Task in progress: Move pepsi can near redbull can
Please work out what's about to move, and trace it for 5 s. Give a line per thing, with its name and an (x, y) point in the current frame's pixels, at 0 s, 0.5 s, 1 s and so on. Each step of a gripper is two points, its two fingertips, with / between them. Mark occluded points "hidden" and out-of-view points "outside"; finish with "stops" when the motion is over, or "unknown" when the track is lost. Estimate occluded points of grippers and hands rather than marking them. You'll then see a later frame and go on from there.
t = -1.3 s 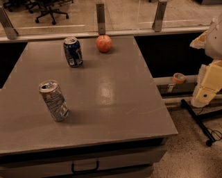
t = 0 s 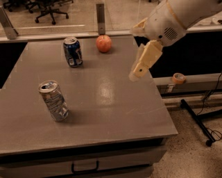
blue pepsi can: (73, 52) (73, 52) (73, 52) (73, 52) (73, 52) (73, 52) (73, 52) (72, 51) (74, 50) (79, 49) (83, 55)
robot gripper with yellow fingers: (133, 77)/(132, 31) (115, 70)/(119, 32) (97, 62)/(107, 33) (96, 63)/(107, 34) (90, 65)/(104, 36) (83, 66)/(98, 39) (75, 65)/(88, 41) (68, 61)/(75, 44) (69, 57)/(73, 46) (73, 56)/(77, 45) (76, 62)/(80, 50)

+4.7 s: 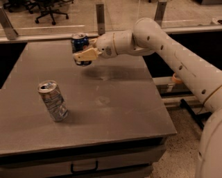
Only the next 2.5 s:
blue pepsi can: (81, 49) (83, 60) (83, 75) (82, 85) (83, 91) (82, 93)
robot gripper with yellow fingers: (75, 57)/(79, 45) (76, 67)/(80, 55) (75, 83)/(79, 70) (74, 94)/(79, 79) (75, 101)/(79, 86) (73, 114)/(81, 84)

